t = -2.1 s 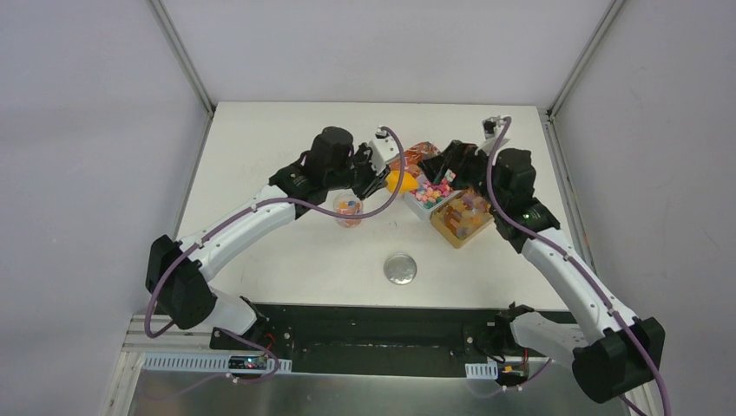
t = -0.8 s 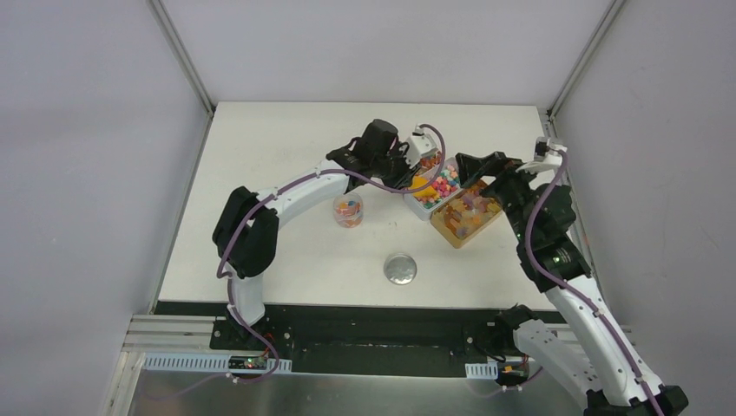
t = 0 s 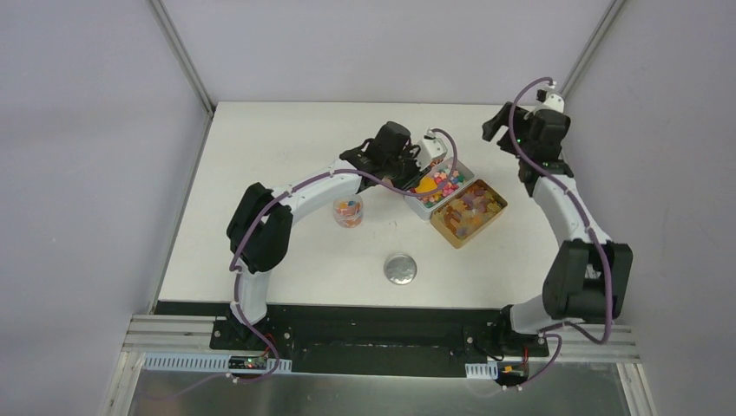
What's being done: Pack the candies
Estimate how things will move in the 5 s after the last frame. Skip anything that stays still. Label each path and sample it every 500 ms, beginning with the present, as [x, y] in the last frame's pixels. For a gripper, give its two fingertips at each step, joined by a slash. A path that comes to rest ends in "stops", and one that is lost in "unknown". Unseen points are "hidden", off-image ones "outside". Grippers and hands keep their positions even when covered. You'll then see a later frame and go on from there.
orange scoop: [421, 185] [424, 186] [425, 186] [431, 185] [433, 183] [431, 184] [425, 184] [420, 171] [402, 153] [367, 159] [332, 179]
robot's left gripper: [417, 177]/[420, 183] [418, 176]/[422, 182] [418, 175]/[421, 181] [419, 176]/[423, 182] [412, 183]/[415, 189] [410, 184]/[414, 190] [405, 187]/[409, 193] [396, 178]/[401, 183] [381, 164]/[387, 170] [342, 176]/[348, 180] [305, 197]/[312, 202]
robot's right gripper: [484, 125]/[510, 135] [477, 150]/[488, 155] [467, 162]/[474, 165] [463, 166]/[469, 168] [465, 168]/[470, 170] [465, 164]/[470, 167] [468, 154]/[475, 157] [469, 150]/[480, 156] [470, 143]/[485, 151] stops

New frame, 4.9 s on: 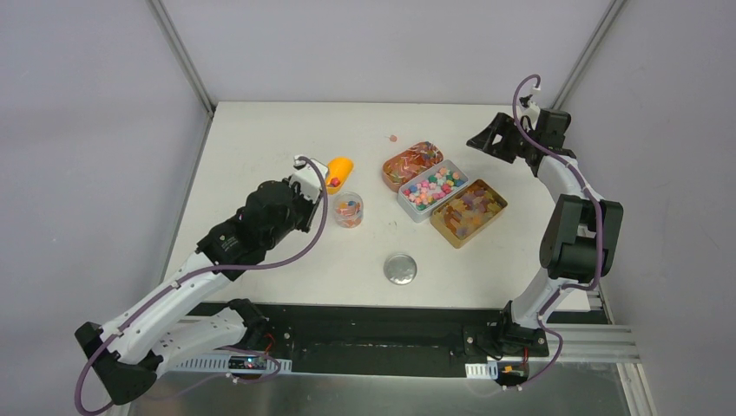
orange scoop: [335, 178] [330, 191] [335, 212] [334, 214] [334, 216] [333, 208] [361, 182] [407, 164] [421, 161] [420, 168] [414, 178]
robot's left gripper: [310, 196]/[317, 200] [303, 205]/[309, 210] [307, 218]/[312, 223] [309, 219]/[313, 226] [312, 216]/[317, 222] [310, 211]/[315, 218] [340, 169]/[345, 175] [391, 163]/[395, 168] [413, 151]/[418, 156] [416, 155]/[421, 161] [402, 169]/[407, 174]
robot's right gripper: [468, 142]/[484, 149] [468, 142]/[484, 149] [468, 143]/[484, 149] [468, 143]/[484, 149] [468, 143]/[484, 149] [468, 143]/[484, 149] [464, 151]/[477, 157] [452, 146]/[454, 147] [435, 151]/[436, 152] [437, 153]/[439, 156] [451, 145]/[464, 151]

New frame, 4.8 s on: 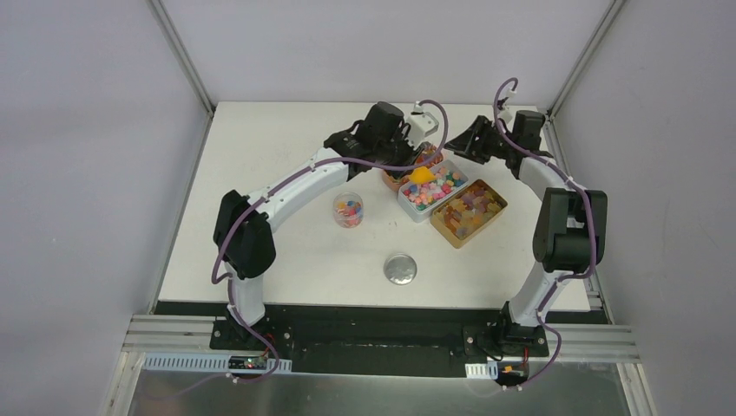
orange scoop: [416, 175] [411, 182] [415, 188] [421, 189] [428, 187] stops
robot's left gripper: [409, 164]/[413, 170] [407, 172]/[411, 178] [411, 180]/[415, 186] [410, 185]/[414, 191] [411, 187]/[415, 193] [411, 187]/[414, 193] [410, 189]/[414, 194] [408, 191]/[412, 196] [405, 193]/[409, 198] [410, 189]/[414, 195] [413, 185]/[417, 191]
robot's right gripper: [445, 145]/[454, 151] [452, 150]/[466, 156] [453, 151]/[468, 156] [452, 160]/[465, 165] [452, 165]/[462, 169] [452, 166]/[462, 170] [452, 166]/[461, 170] [451, 161]/[461, 166] [451, 158]/[463, 163] [455, 150]/[466, 156] [456, 151]/[468, 157]

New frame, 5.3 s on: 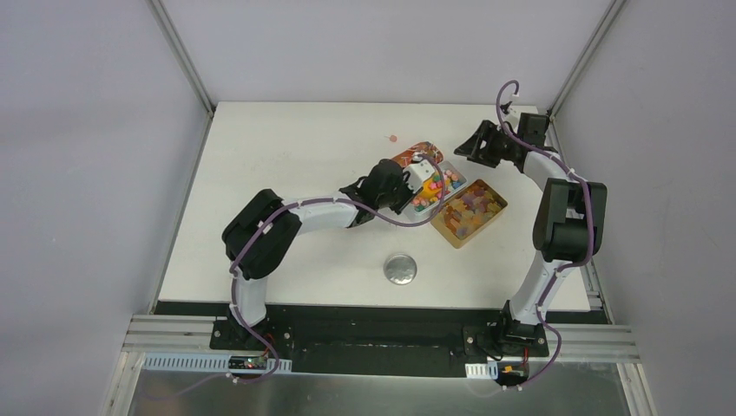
orange scoop: [424, 188] [422, 179] [419, 170] [395, 158] [371, 173] [354, 186] [344, 196] [341, 209] [338, 216] [334, 217] [348, 209]
robot's left gripper: [409, 191]/[413, 197] [408, 183]/[412, 189] [398, 182]/[403, 188] [370, 174]/[377, 179] [347, 187]/[353, 191] [330, 202]/[337, 206] [319, 204]/[326, 208] [314, 214]/[320, 220] [313, 217]/[317, 224] [314, 215]/[319, 222] [316, 206]/[321, 212]
robot's right gripper: [456, 151]/[468, 157] [458, 153]/[466, 157] [455, 157]/[459, 159] [447, 164]/[449, 165] [452, 168]/[454, 169] [454, 166]/[457, 167] [445, 162]/[457, 165] [440, 151]/[463, 157] stops

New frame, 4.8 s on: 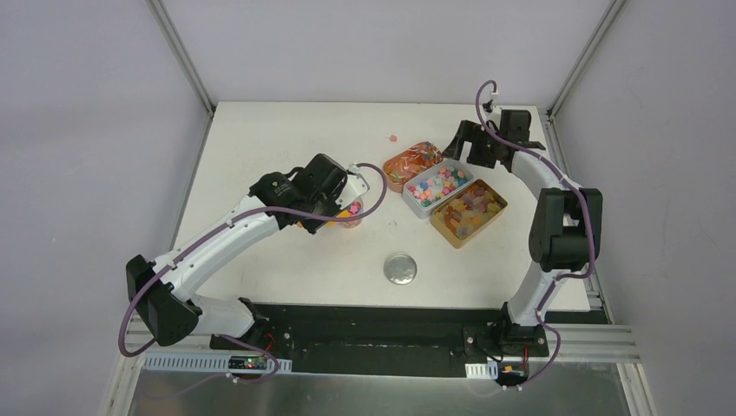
orange scoop: [332, 217] [367, 199] [401, 180] [427, 167] [430, 165] [427, 171] [421, 176] [417, 184] [416, 189] [421, 191] [428, 188]
robot's left gripper: [314, 213]/[318, 220] [326, 191]/[331, 198] [376, 172]/[380, 179] [412, 166]/[416, 172] [420, 160]/[425, 166] [418, 164]/[422, 170] [410, 168]/[414, 174] [402, 183]/[406, 189] [409, 182]/[413, 188] [412, 181]/[416, 187] [418, 180]/[422, 186]
robot's right gripper: [444, 154]/[467, 160] [446, 152]/[468, 159] [453, 152]/[462, 155] [441, 155]/[442, 155] [440, 157]/[441, 159] [438, 163]/[440, 164] [437, 161]/[445, 166] [448, 148]/[469, 159] [466, 148]/[489, 159] stops

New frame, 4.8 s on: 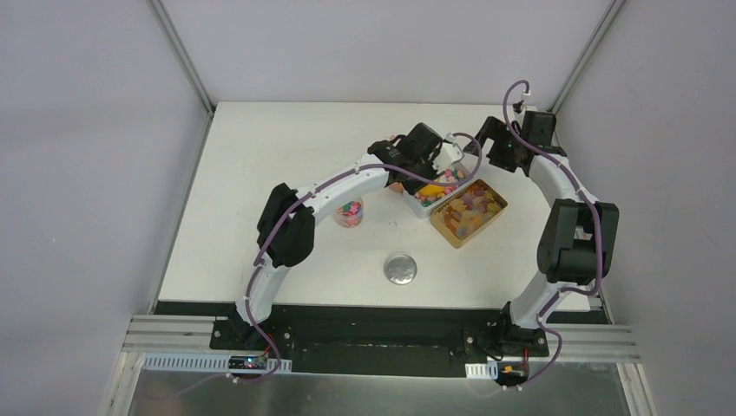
orange scoop: [424, 190] [433, 186] [437, 185] [438, 184] [439, 183] [440, 181] [437, 180] [433, 181] [431, 174] [425, 158] [393, 150]
robot's left gripper: [417, 182]/[420, 188] [419, 181]/[422, 187] [416, 186]/[419, 192] [417, 186]/[421, 192] [418, 188]/[422, 194] [417, 187]/[421, 192] [414, 187]/[418, 192] [410, 189]/[414, 194] [407, 186]/[412, 191] [400, 171]/[405, 177] [363, 171]/[369, 177]
robot's right gripper: [466, 149]/[490, 160] [459, 161]/[480, 172] [463, 168]/[471, 173] [463, 169]/[470, 173] [463, 169]/[469, 172] [463, 169]/[469, 172] [463, 169]/[469, 172] [461, 169]/[467, 172] [460, 165]/[474, 172] [461, 147]/[482, 159] [452, 149]/[475, 159]

